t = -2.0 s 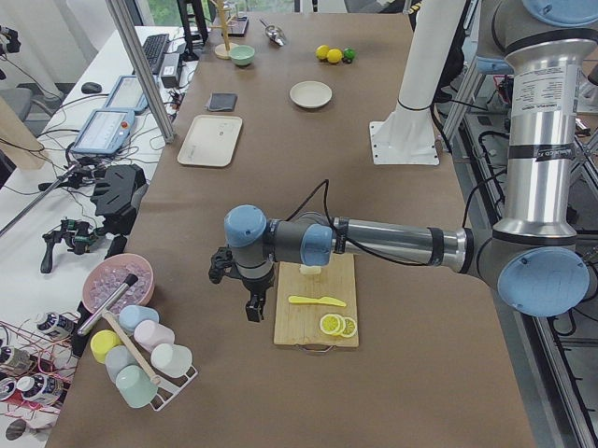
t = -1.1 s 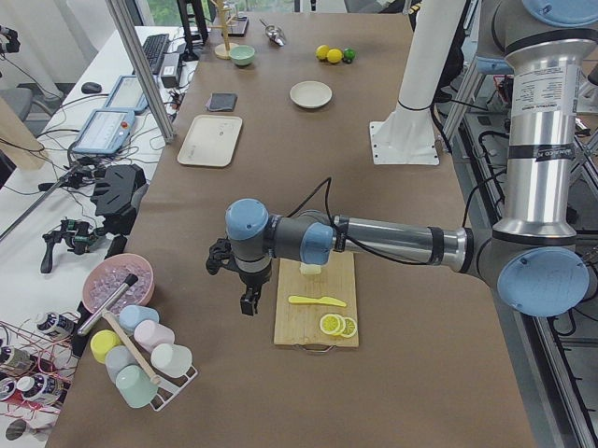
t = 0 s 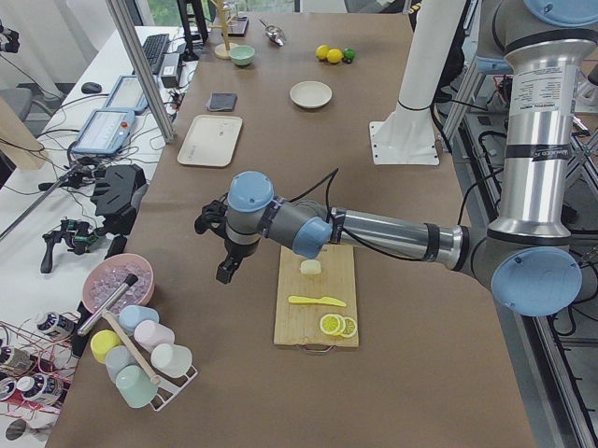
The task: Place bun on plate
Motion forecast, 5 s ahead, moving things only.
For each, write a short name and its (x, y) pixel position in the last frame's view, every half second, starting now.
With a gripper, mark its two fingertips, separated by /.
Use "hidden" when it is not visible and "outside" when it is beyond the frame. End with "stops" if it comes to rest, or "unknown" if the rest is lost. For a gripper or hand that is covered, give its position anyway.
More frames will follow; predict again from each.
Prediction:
round cream plate: (310, 94) (310, 94) (310, 94) (310, 94) (310, 94) (310, 94) (310, 94) (311, 93) (308, 102) (304, 113) (300, 124)
robot's left gripper: (227, 279)/(246, 254) (229, 264)/(248, 239) (256, 261)/(265, 233) (284, 267)/(290, 240) (288, 263)/(295, 238) (287, 261)/(294, 235) stops
robot's right gripper: outside outside (298, 11)/(298, 4) (299, 32)/(300, 25) (305, 52)/(307, 45) (305, 70)/(308, 64) (310, 85)/(311, 79) (313, 86)/(314, 84) (314, 86)/(314, 86) (308, 94)/(308, 94) (307, 115)/(307, 115)

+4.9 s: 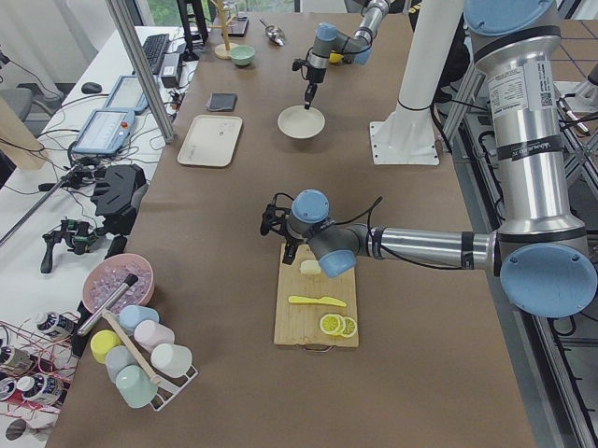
pale bun: (310, 267) (310, 267) (310, 267) (310, 267) (310, 267) (310, 267) (310, 267) (309, 263) (305, 235) (303, 196) (301, 157)
round cream plate: (301, 121) (298, 139) (298, 142) stops
robot's left gripper: (286, 258)/(294, 233) (287, 256)/(295, 231) (289, 258)/(296, 232) (294, 272)/(300, 247) (302, 281)/(309, 256) (307, 278)/(313, 256) (307, 280)/(313, 260) (308, 271)/(310, 263) (298, 241)/(301, 234) (280, 194)/(283, 188) (293, 152)/(295, 147)
robot's right gripper: (307, 111)/(307, 111) (305, 130)/(306, 130) (304, 133)/(307, 129) (298, 119)/(304, 112) (294, 106)/(299, 98) (294, 103)/(298, 95) (293, 101)/(298, 93) (284, 87)/(289, 79) (282, 53)/(285, 46) (297, 23)/(298, 16) (308, 15)/(309, 7)

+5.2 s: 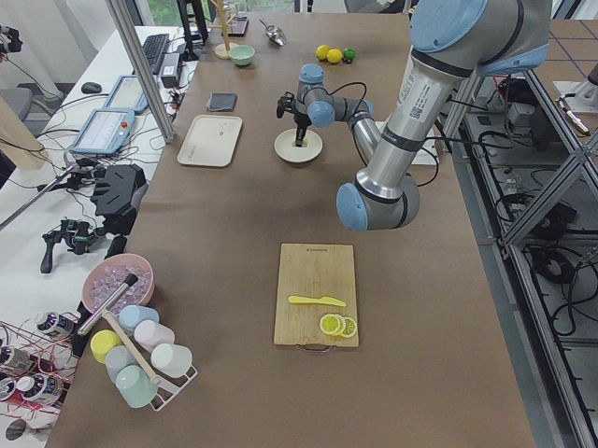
robot's left gripper: (299, 148)/(300, 143) (301, 148)/(303, 140) (299, 146)/(302, 134) (294, 136)/(297, 122) (255, 162)/(263, 145) (213, 209)/(230, 190) (226, 298)/(242, 269) (265, 341)/(273, 306) (268, 347)/(274, 311) (268, 352)/(275, 317) (267, 360)/(275, 324)

